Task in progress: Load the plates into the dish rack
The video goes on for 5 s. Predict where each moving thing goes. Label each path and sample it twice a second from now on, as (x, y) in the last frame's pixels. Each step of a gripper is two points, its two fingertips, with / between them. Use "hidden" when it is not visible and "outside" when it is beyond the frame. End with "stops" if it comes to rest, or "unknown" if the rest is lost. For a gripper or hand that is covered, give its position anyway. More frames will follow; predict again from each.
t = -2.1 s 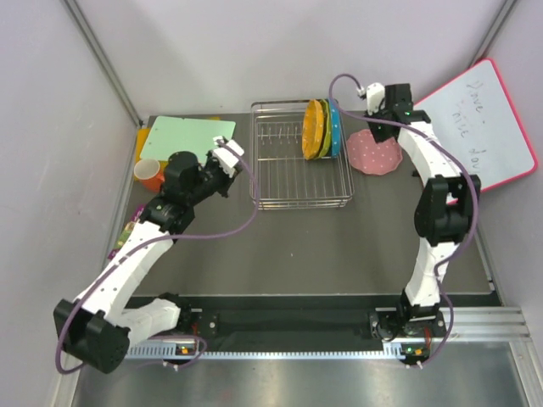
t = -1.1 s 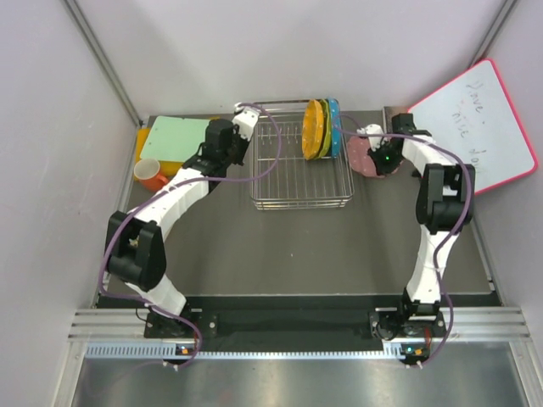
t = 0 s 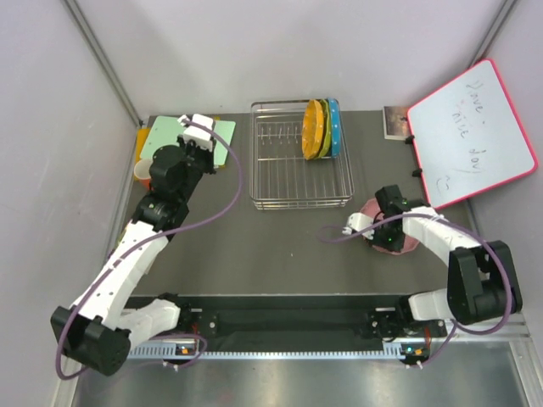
pink polka-dot plate: (389, 226) (379, 231) (353, 243) (341, 247) (341, 247) (341, 247) (343, 248) (347, 250) (355, 249) (361, 245) (356, 225)
robot's left gripper: (212, 140)/(214, 140) (173, 143)/(202, 147) (160, 159)/(190, 161) (171, 189)/(189, 185) (238, 223)/(238, 223) (287, 254)/(287, 254) (304, 256)/(304, 256) (316, 267)/(316, 267) (323, 269)/(323, 269) (327, 263)/(327, 263) (296, 227)/(299, 233)
robot's right gripper: (390, 249)/(390, 249) (356, 246)/(356, 246) (317, 259)/(317, 259) (289, 249)/(289, 247) (368, 194)/(381, 183) (376, 225)/(384, 219) (374, 235)/(378, 231) (367, 245)/(369, 241) (365, 240)/(367, 240) (363, 244)/(364, 244) (373, 225)/(374, 222)

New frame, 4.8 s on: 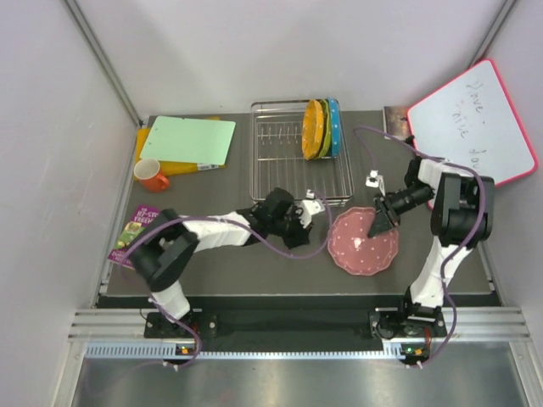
pink polka-dot plate: (363, 241) (340, 192) (316, 146) hidden hidden hidden hidden hidden hidden hidden (303, 130)
robot's left gripper: (309, 240)/(310, 242) (272, 221)/(275, 227) (241, 208)/(246, 213) (223, 194)/(229, 198) (216, 193)/(223, 197) (215, 193)/(223, 196) (206, 191)/(224, 197) (207, 192)/(225, 199) (207, 193)/(225, 199) (203, 190)/(229, 200) (195, 172)/(222, 185)
robot's right gripper: (368, 236)/(369, 234) (363, 203)/(363, 200) (318, 131)/(320, 128) (289, 85)/(295, 83) (299, 87)/(304, 87) (297, 102)/(302, 101) (298, 113)/(303, 112) (300, 113)/(304, 113) (299, 130)/(303, 129) (295, 112)/(313, 108) (333, 134)/(367, 127)

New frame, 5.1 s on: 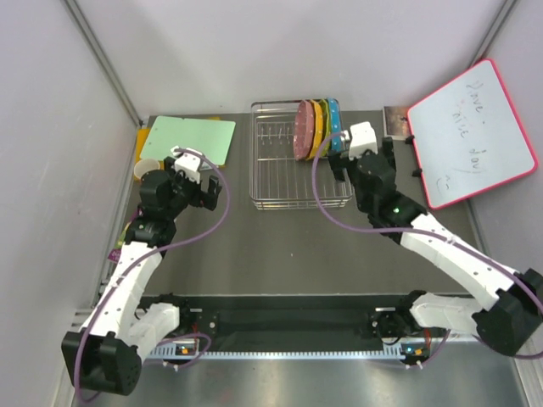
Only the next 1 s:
robot's left gripper: (192, 174)/(220, 186) (178, 200)/(208, 206) (181, 205)/(211, 211)
robot's right gripper: (344, 156)/(378, 148) (370, 200)/(402, 189) (373, 202)/(405, 189)

